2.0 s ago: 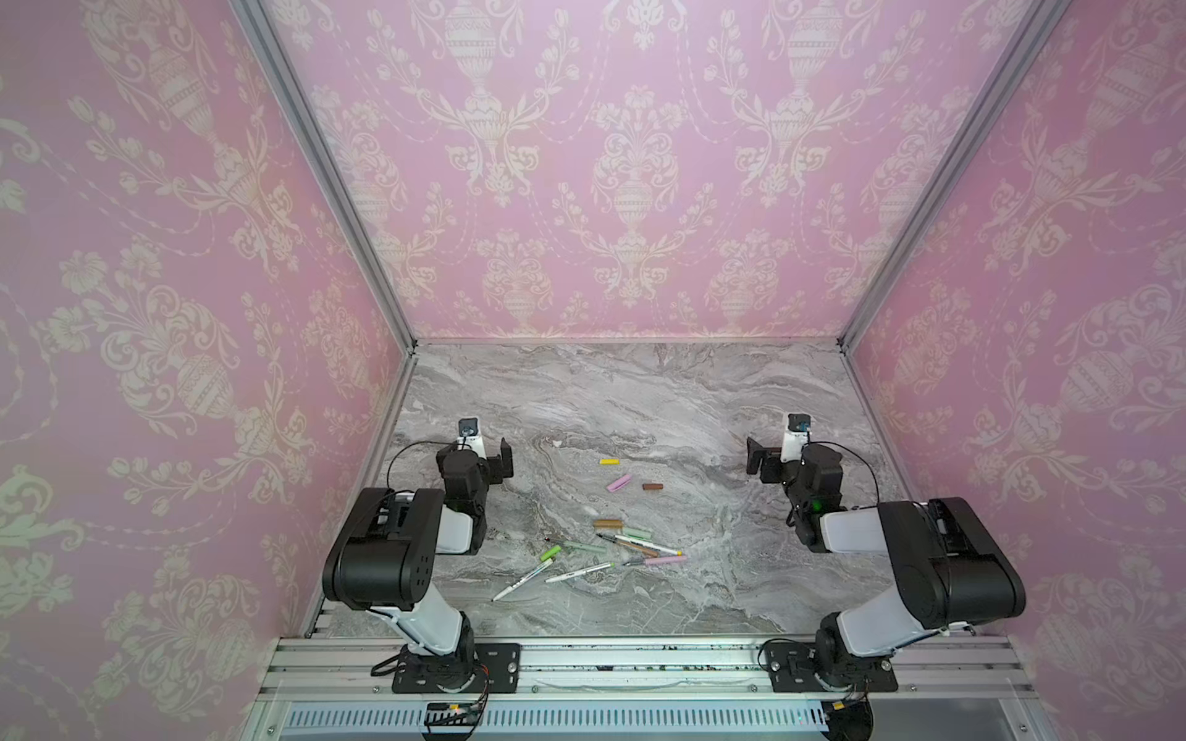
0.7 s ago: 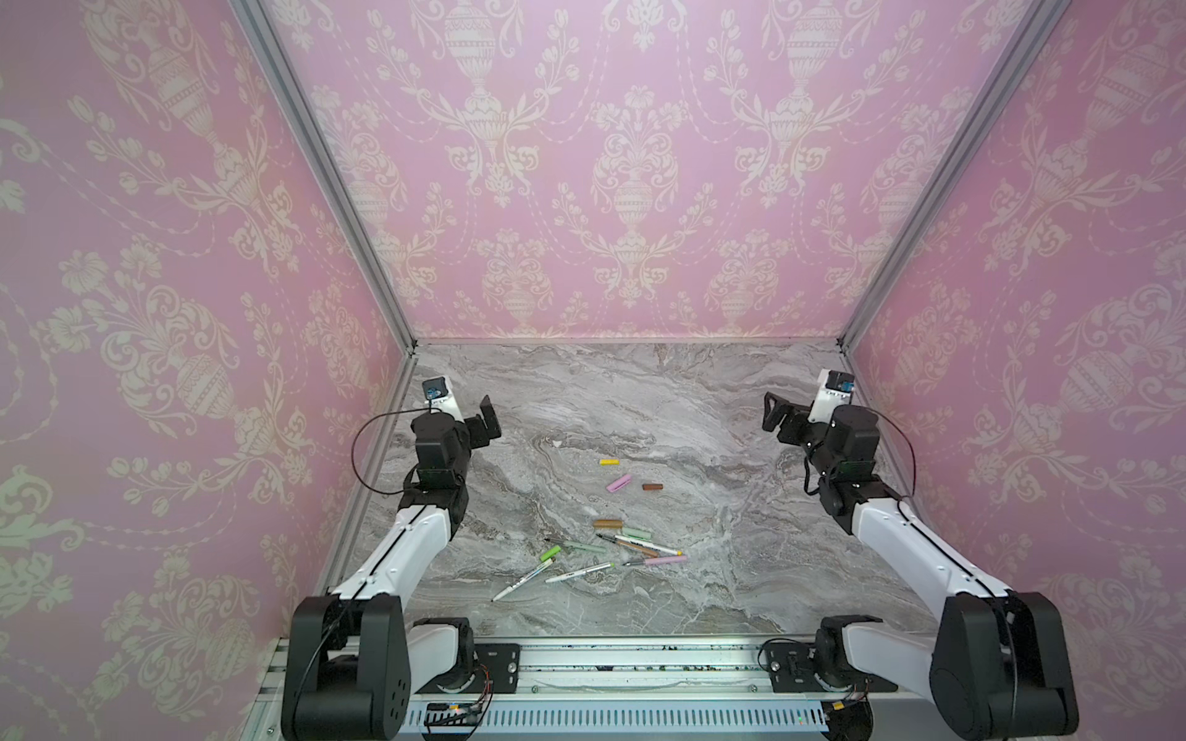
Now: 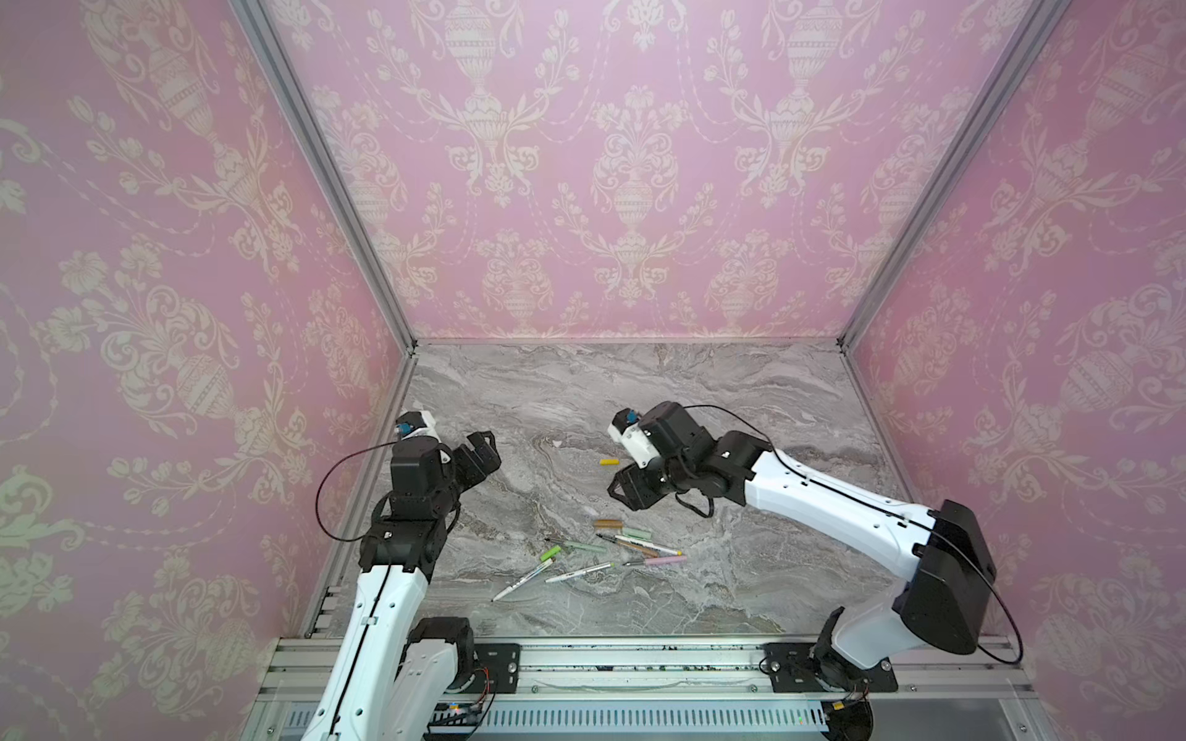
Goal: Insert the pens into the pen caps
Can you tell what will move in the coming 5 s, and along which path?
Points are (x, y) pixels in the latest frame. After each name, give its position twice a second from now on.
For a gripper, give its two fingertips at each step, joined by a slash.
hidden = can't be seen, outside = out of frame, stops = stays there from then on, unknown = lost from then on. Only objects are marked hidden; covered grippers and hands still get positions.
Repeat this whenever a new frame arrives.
light green pen: (574, 545) (574, 545) (574, 545) (574, 545) (571, 537) (594, 453) (606, 401) (597, 403) (589, 404) (587, 405) (570, 417)
robot's left gripper: (451, 459)/(492, 436) (427, 470)/(471, 443) (427, 473)/(470, 444) (428, 473)/(471, 445) (429, 472)/(472, 444) (465, 439)/(505, 424) (544, 432)/(570, 427) (574, 432)/(593, 429) (591, 428)/(600, 427) (593, 425)/(596, 425) (569, 442)/(573, 442)
robot's right gripper: (610, 492)/(629, 479) (571, 552)/(584, 535) (566, 548)/(576, 534) (572, 543)/(578, 534) (570, 533)/(571, 530) (577, 441)/(580, 440) (601, 397)/(603, 397) (590, 399)/(592, 399) (588, 398)/(589, 399) (589, 399)/(590, 400) (615, 439)/(631, 437)

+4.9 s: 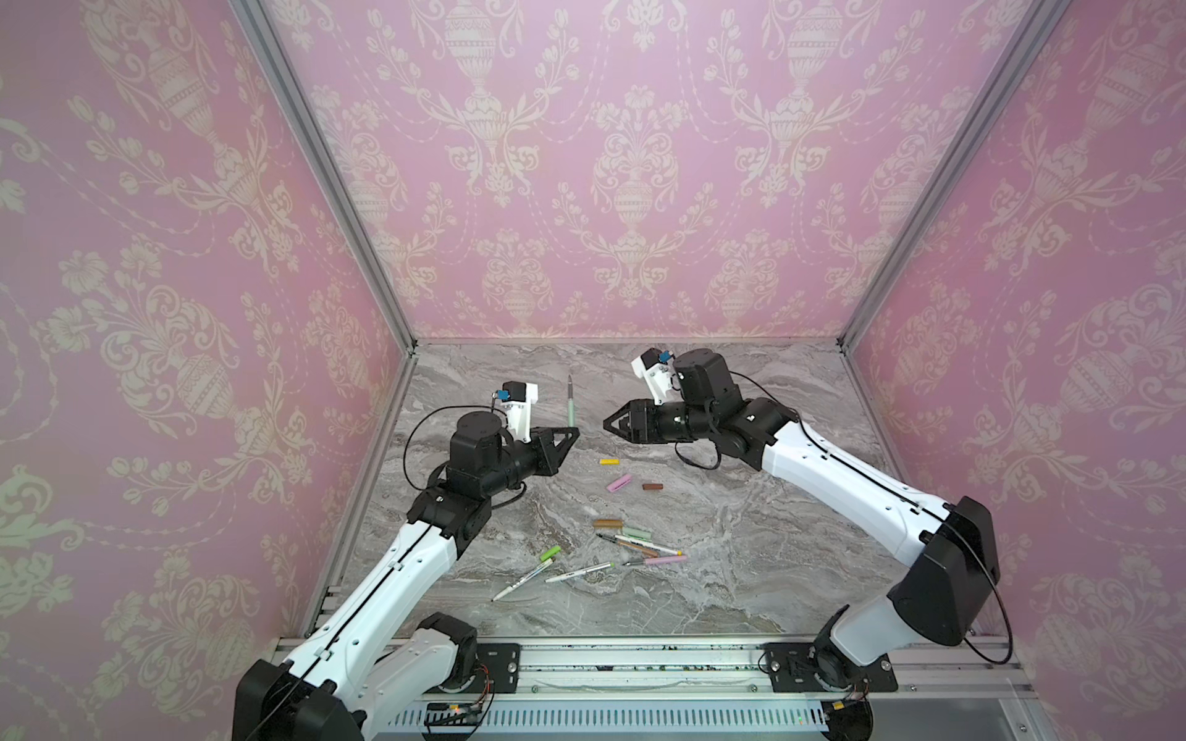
light green pen: (571, 411) (567, 438) (563, 463) (563, 462) (563, 462) (564, 461) (564, 462) (565, 463) (569, 465) (595, 478) (600, 476)
light green pen cap: (637, 532) (637, 532) (637, 532) hidden hidden hidden hidden hidden hidden (626, 415) (612, 421)
robot's left gripper: (574, 433)/(578, 432) (565, 469)/(569, 468) (564, 481)/(568, 481) (565, 480)/(568, 480) (565, 480)/(569, 479) (565, 480)/(569, 480) (565, 481)/(569, 481) (565, 482)/(569, 481) (569, 484)/(573, 484) (592, 495)/(595, 496) (597, 494)/(601, 494)
robot's right gripper: (604, 424)/(618, 425) (631, 508)/(647, 496) (634, 531)/(650, 511) (635, 538)/(651, 516) (637, 536)/(650, 517) (640, 530)/(646, 522) (643, 519)/(648, 514) (655, 503)/(660, 499) (653, 472)/(659, 470) (628, 412)/(633, 413) (613, 416)/(616, 418)

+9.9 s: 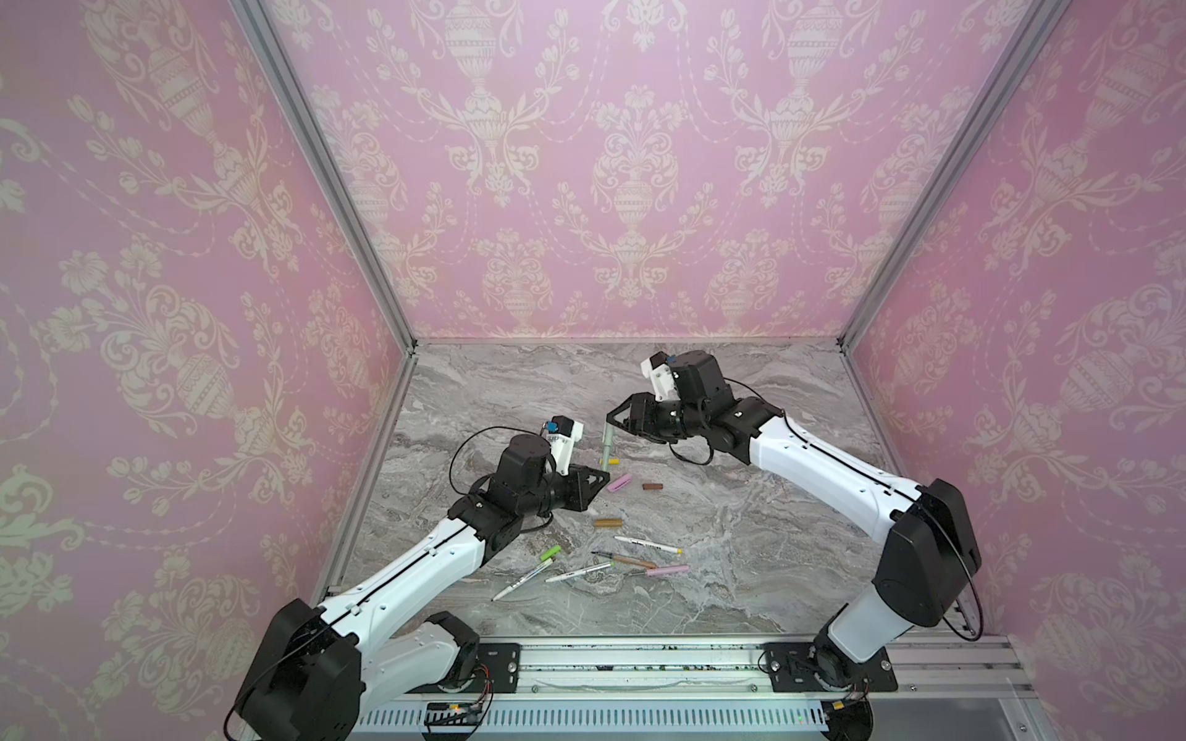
light green pen: (606, 456) (612, 456) (614, 452) (613, 447) (584, 419) (567, 416) hidden hidden hidden (565, 428) (565, 428)
light green pen cap: (608, 428) (615, 428) (617, 425) (615, 421) (584, 392) (567, 397) hidden hidden hidden (563, 411) (563, 411)
robot's left gripper: (605, 477)/(608, 477) (613, 482)/(616, 483) (613, 473)/(617, 474) (610, 465)/(614, 466) (587, 438)/(592, 439) (553, 424)/(557, 423) (563, 438)/(567, 438) (565, 443)/(569, 443) (555, 444)/(572, 442) (537, 463)/(571, 456) (539, 486)/(570, 473)
robot's right gripper: (608, 418)/(623, 423) (609, 418)/(618, 421) (612, 417)/(616, 418) (608, 416)/(612, 416) (611, 399)/(624, 404) (630, 430)/(647, 436) (634, 439)/(653, 443) (635, 436)/(654, 440) (651, 428)/(671, 432) (647, 513)/(670, 506) (647, 544)/(662, 530)

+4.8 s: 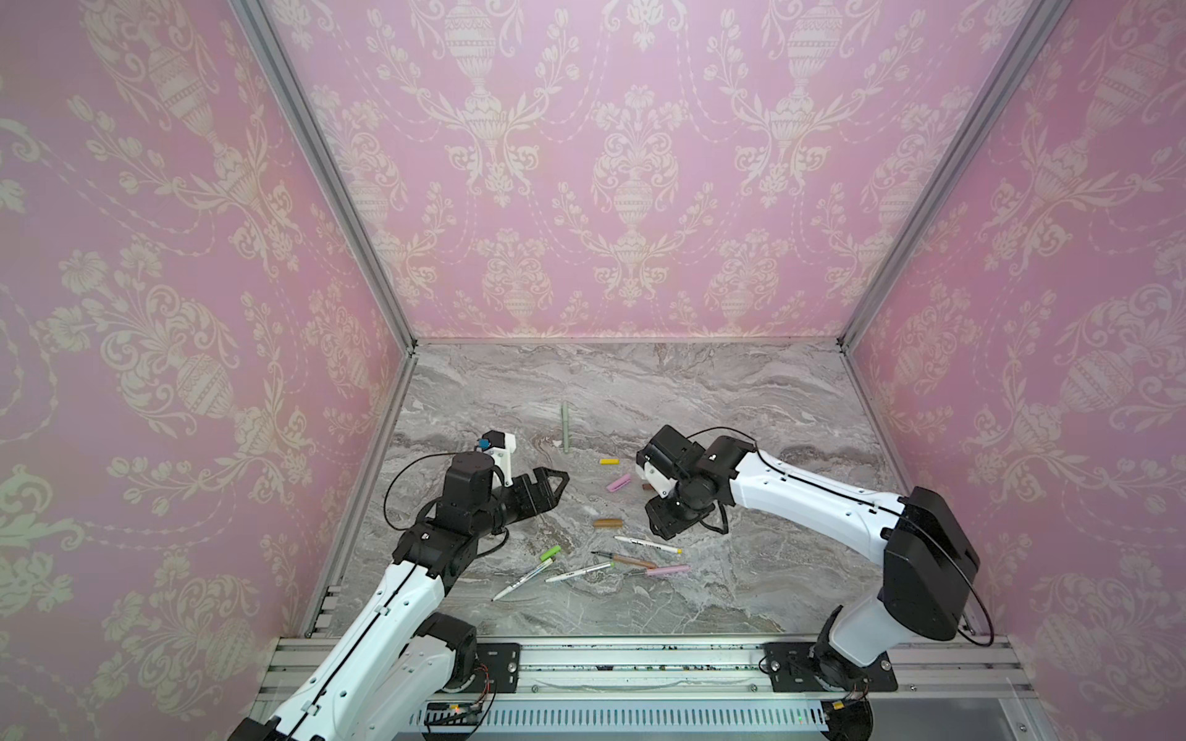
white pen with yellow end: (649, 545) (649, 545) (649, 545) (649, 544) (646, 495) (637, 458) (625, 450) (613, 450) (567, 458) (536, 465) (530, 467)
robot's left gripper: (535, 489)/(567, 478) (541, 486)/(572, 472) (540, 488)/(571, 474) (541, 489)/(571, 474) (542, 478)/(571, 468) (591, 468)/(613, 470) (617, 462)/(630, 463) (626, 458)/(629, 458) (564, 465)/(568, 464) (540, 475)/(544, 473) (535, 473)/(539, 472)
robot's right gripper: (653, 531)/(672, 519) (642, 555)/(656, 540) (643, 551)/(650, 541) (643, 544)/(645, 541) (641, 511)/(643, 508) (627, 438)/(629, 438) (618, 437)/(620, 438) (621, 443)/(624, 444) (606, 421)/(628, 420) (590, 449)/(614, 454) (585, 457)/(612, 446)

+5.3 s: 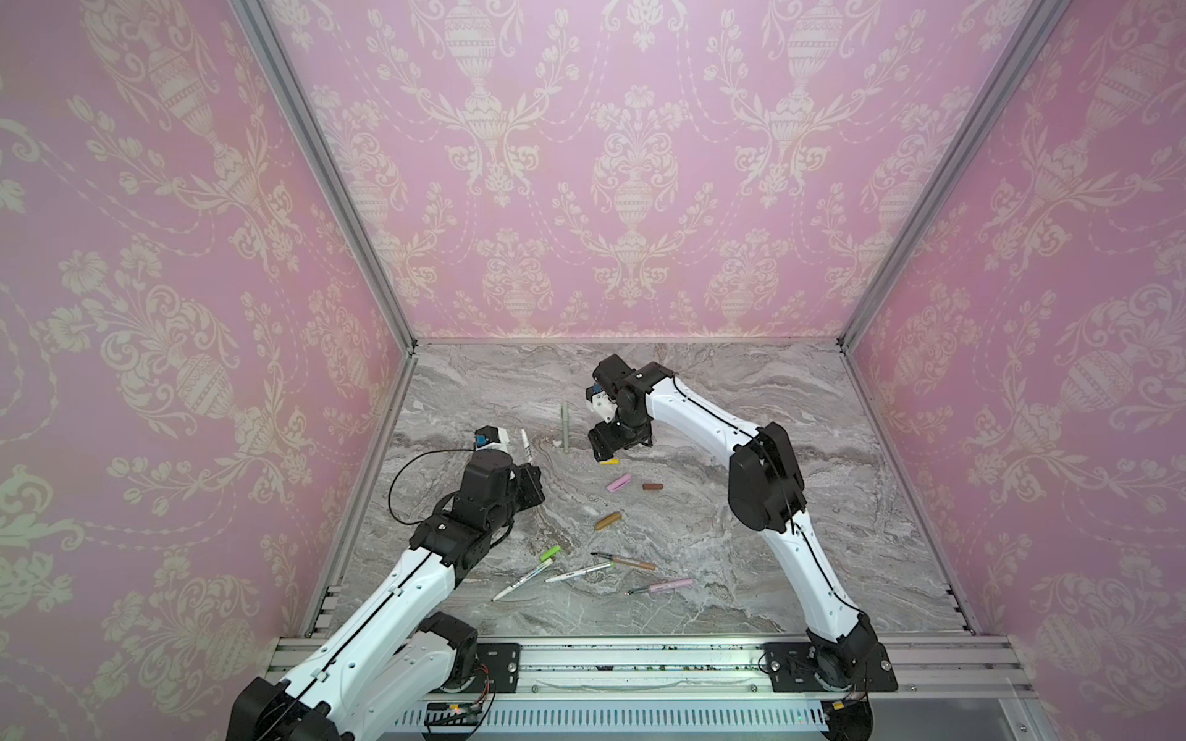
white pen with yellow end: (530, 467) (528, 465) (530, 469) (532, 471) (545, 469) (574, 465) stops
yellow pen cap: (608, 461) (608, 461) hidden hidden hidden (584, 389) (576, 396) stops
robot's left gripper: (534, 473)/(538, 471) (533, 472)/(537, 470) (534, 477)/(538, 475) (534, 477)/(538, 475) (548, 476)/(552, 475) (579, 475)/(582, 474) stops
robot's right gripper: (598, 459)/(623, 445) (594, 470)/(615, 458) (597, 478)/(609, 469) (602, 472)/(605, 470) (589, 451)/(592, 451) (583, 397)/(585, 398) (575, 405)/(578, 407) stops

